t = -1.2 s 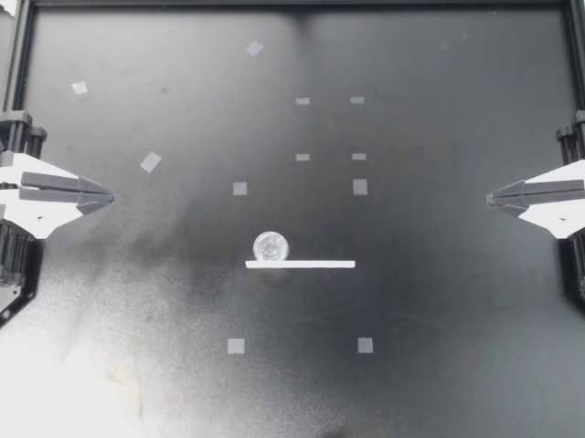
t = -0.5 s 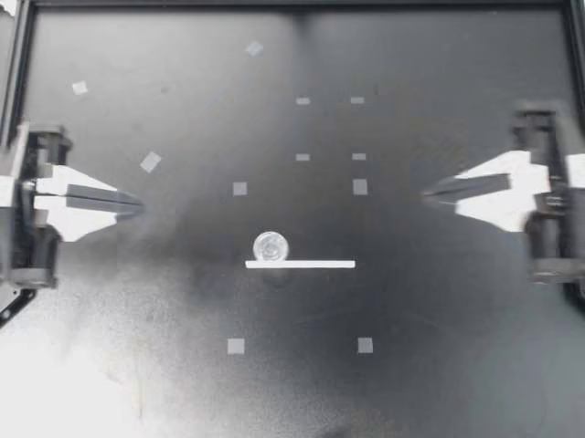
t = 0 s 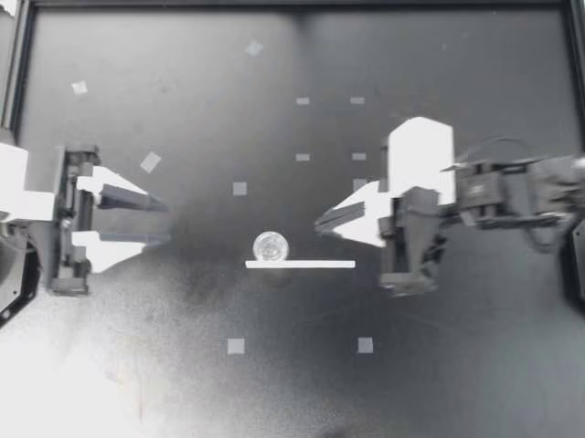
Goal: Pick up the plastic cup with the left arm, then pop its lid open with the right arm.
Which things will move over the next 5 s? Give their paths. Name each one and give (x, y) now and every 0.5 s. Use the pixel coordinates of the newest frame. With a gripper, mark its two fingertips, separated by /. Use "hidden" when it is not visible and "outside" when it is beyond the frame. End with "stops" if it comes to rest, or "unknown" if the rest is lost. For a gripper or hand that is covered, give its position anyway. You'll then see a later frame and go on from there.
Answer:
clear plastic cup with lid: (271, 247) (271, 247) (271, 247) (271, 247) (272, 246) (264, 249) (262, 245) (264, 234) (265, 220) (267, 207) (264, 202)
robot's left gripper: (164, 192)/(161, 245) (206, 211)/(205, 262) (235, 220)/(236, 273) (247, 212)/(249, 264) (258, 215)/(260, 266) (260, 215)/(262, 266) (256, 227)/(257, 255) (264, 210)/(265, 233) (265, 193)/(267, 218) stops
robot's right gripper: (324, 223)/(324, 223) (299, 237)/(299, 237) (289, 245)/(289, 245) (289, 249)/(289, 249) (287, 238)/(287, 238) (291, 241)/(291, 241) (291, 241)/(291, 241) (324, 227)/(329, 216) (322, 211)/(318, 203) (306, 207)/(297, 196) (318, 196)/(300, 184)

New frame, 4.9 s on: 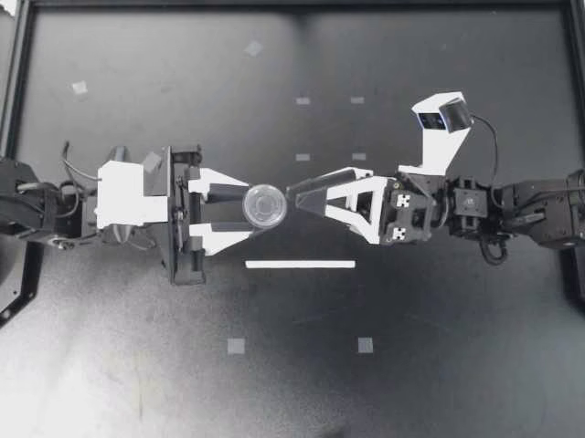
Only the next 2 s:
clear plastic cup with lid: (264, 206) (262, 187) (254, 162) (260, 181) (263, 193)
robot's left gripper: (263, 195)/(264, 219) (264, 184)/(264, 205) (264, 167)/(263, 181) (263, 175)/(265, 198) unknown
robot's right gripper: (314, 199)/(298, 188) (324, 221)/(309, 176) (322, 233)/(314, 181) (323, 237)/(315, 181) unknown

